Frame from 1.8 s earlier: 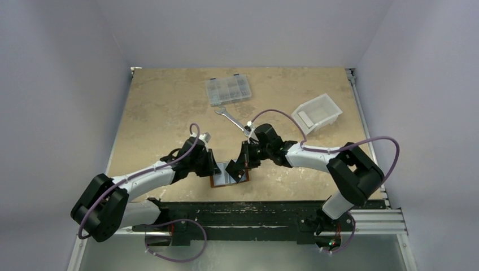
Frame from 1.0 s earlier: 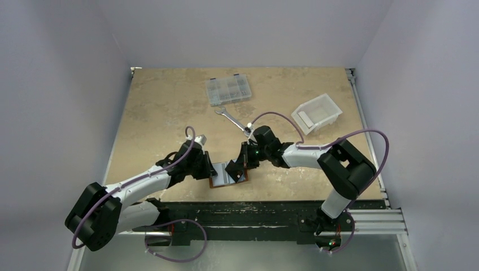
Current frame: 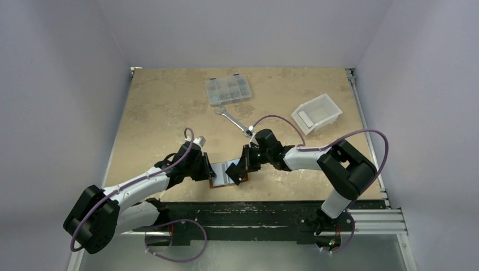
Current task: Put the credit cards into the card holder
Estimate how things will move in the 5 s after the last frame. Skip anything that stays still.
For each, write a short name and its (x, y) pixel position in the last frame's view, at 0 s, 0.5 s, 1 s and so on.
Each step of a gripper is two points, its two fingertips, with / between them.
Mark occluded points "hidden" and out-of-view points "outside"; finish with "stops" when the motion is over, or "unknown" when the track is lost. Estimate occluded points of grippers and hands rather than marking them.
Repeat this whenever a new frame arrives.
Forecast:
black credit card: (236, 174) (232, 170) (230, 168) (229, 167) (228, 166) (229, 166) (226, 168) (219, 173) (217, 175) stops
robot's left gripper: (213, 175)/(215, 175) (213, 175)/(216, 175) (213, 176)/(215, 175) (213, 176)/(215, 176) (213, 176)/(215, 176) (213, 176)/(215, 176) (213, 176)/(215, 176) (213, 177)/(215, 176) (208, 176)/(211, 175) (209, 168)/(215, 167) (226, 115)/(242, 118)
robot's right gripper: (235, 171)/(235, 171) (230, 168)/(230, 168) (227, 165)/(227, 165) (226, 164)/(226, 164) (226, 163)/(226, 163) (227, 164)/(229, 164) (226, 163)/(232, 162) (221, 168)/(225, 168) (220, 171)/(225, 170) (229, 158)/(237, 156) (292, 99)/(312, 101)

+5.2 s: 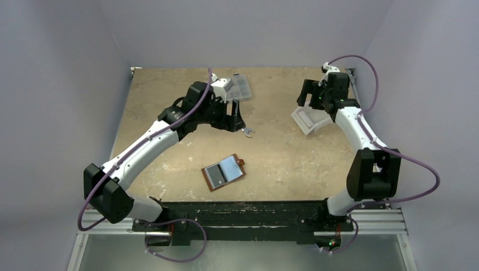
robot's left gripper: (229, 120)/(245, 125) (221, 127)/(238, 133) stops
robot's right gripper: (300, 100)/(319, 103) (301, 105)/(318, 108) (299, 110)/(315, 112) (297, 113)/(310, 114) (298, 115)/(306, 115) (298, 114)/(305, 115) (298, 114)/(305, 114) (296, 115)/(308, 116) (297, 117)/(305, 118) stops

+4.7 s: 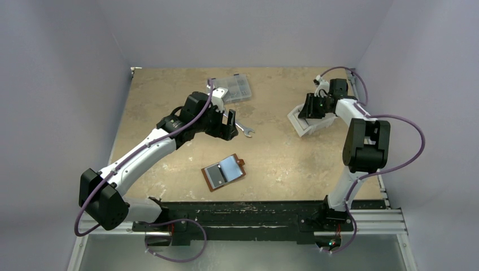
black credit card: (304, 118) (303, 117) (300, 110) (279, 110) (244, 137) (242, 137) (226, 156) (216, 175) (219, 175) stops
robot's left gripper: (220, 126)/(237, 132) (221, 126)/(237, 132) (220, 126)/(237, 132) (226, 135)/(241, 139) (229, 139)/(235, 137) (237, 136)/(238, 135) (224, 155)/(225, 155) (213, 175)/(213, 175) (218, 174)/(219, 174) stops
robot's right gripper: (299, 116)/(303, 117) (301, 115)/(303, 115) (311, 108)/(311, 108) (271, 112)/(271, 112) (248, 128)/(248, 128) (246, 130)/(246, 130) (237, 144)/(240, 144) (232, 170)/(232, 170) (237, 167)/(237, 167) stops

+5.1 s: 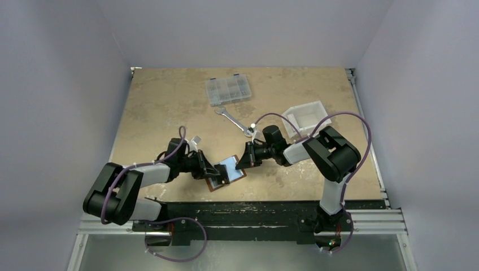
black credit card: (221, 174) (220, 173) (220, 173) (223, 172) (226, 172) (227, 172) (228, 172) (229, 172) stops
robot's left gripper: (218, 173)/(219, 173) (218, 171)/(219, 170) (218, 171)/(218, 170) (219, 172)/(220, 171) (225, 171)/(225, 170) (219, 170)/(225, 164) (218, 171)/(231, 162) (219, 173)/(230, 166) (225, 172)/(236, 165) (219, 174)/(233, 166) (224, 171)/(238, 164)

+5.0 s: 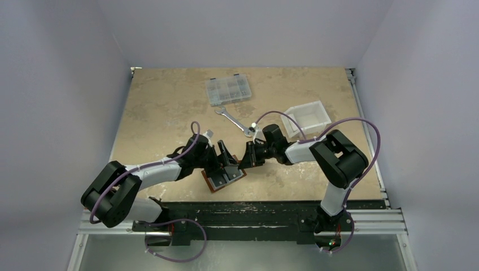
brown card holder: (224, 174) (224, 174) (223, 174) (222, 175) (221, 175) (220, 176) (220, 176) (221, 175) (223, 172) (230, 167) (231, 166)
robot's left gripper: (224, 171)/(238, 164) (224, 172)/(237, 164) (224, 172)/(237, 164) (218, 174)/(233, 167) (219, 174)/(233, 166) (220, 174)/(234, 166) (220, 173)/(234, 166) (221, 173)/(235, 165) (221, 170)/(235, 161) (212, 157)/(227, 149) (203, 151)/(220, 145)
robot's right gripper: (238, 167)/(240, 167) (238, 170)/(241, 169) (236, 172)/(238, 172) (232, 172)/(236, 171) (231, 173)/(235, 172) (232, 177)/(234, 176) (232, 176)/(234, 175) (230, 175)/(231, 175) (236, 172)/(236, 172) (242, 165)/(243, 164) (220, 172)/(224, 171)

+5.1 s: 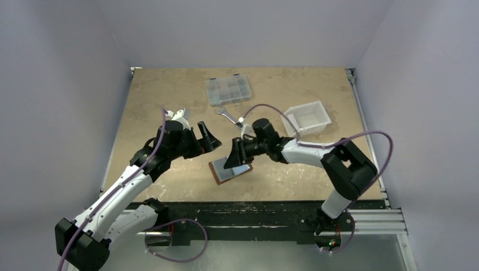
black credit card: hidden hidden hidden hidden hidden (291, 123) (286, 119) (277, 112) (254, 131) (245, 154) (240, 166)
robot's left gripper: (202, 148)/(220, 143) (223, 132)/(241, 131) (225, 131)/(241, 134) (223, 132)/(239, 135) (222, 132)/(238, 135) (221, 132)/(238, 135) (221, 133)/(237, 136) (216, 150)/(233, 151) (205, 168)/(222, 165) (207, 173)/(221, 169) (209, 168)/(223, 164)
robot's right gripper: (225, 166)/(229, 165) (283, 106)/(302, 108) (287, 118)/(304, 120) (282, 120)/(296, 121) (283, 119)/(293, 120) (286, 118)/(291, 119) (290, 117)/(291, 117) (299, 101)/(299, 101) (245, 144)/(245, 144) (239, 158)/(239, 158) (238, 162)/(238, 162)

